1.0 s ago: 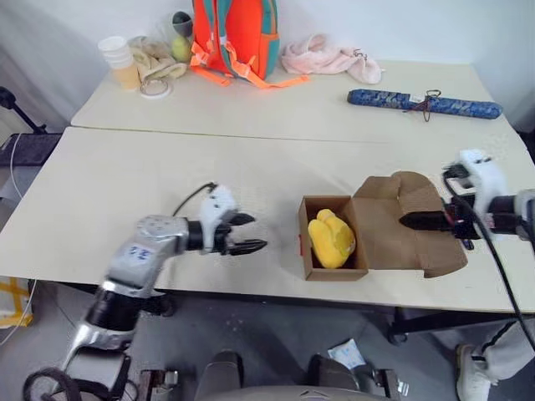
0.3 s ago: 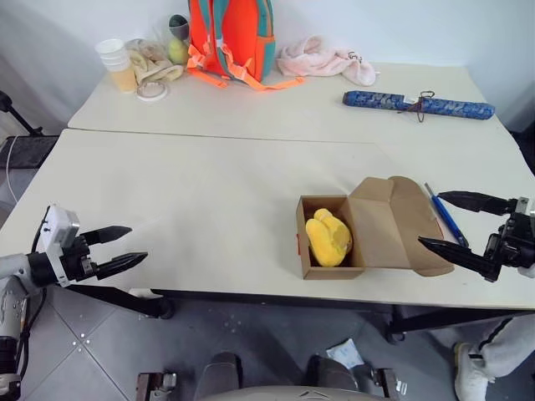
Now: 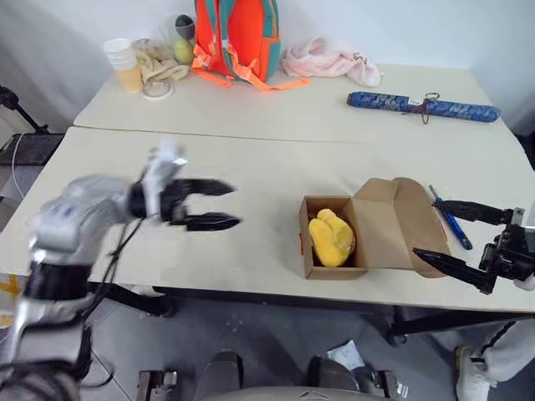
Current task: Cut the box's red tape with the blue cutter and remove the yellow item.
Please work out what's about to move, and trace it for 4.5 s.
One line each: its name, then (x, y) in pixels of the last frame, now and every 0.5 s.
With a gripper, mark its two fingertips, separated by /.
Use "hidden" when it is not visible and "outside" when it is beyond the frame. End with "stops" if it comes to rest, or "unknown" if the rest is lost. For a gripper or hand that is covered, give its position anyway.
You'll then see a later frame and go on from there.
yellow plush duck: (332, 239) (334, 240) (335, 240) (337, 240) (338, 239) (337, 239) (341, 237) (252, 218) (164, 199) (149, 213)
left gripper: (235, 189)/(242, 221) (302, 208)/(301, 238) (329, 214)/(325, 239) (328, 209)/(326, 232) (327, 205)/(326, 225) (330, 215)/(329, 228) (340, 221)/(339, 227) (245, 207)/(245, 212) (150, 193)/(152, 197) (103, 210)/(130, 229)
right gripper: (431, 204)/(412, 249) (423, 205)/(406, 253) (419, 207)/(401, 254) (416, 205)/(399, 251) (412, 204)/(396, 249) (413, 204)/(396, 249) (415, 201)/(397, 246) (371, 198)/(356, 245) (326, 195)/(315, 244) (338, 193)/(329, 241)

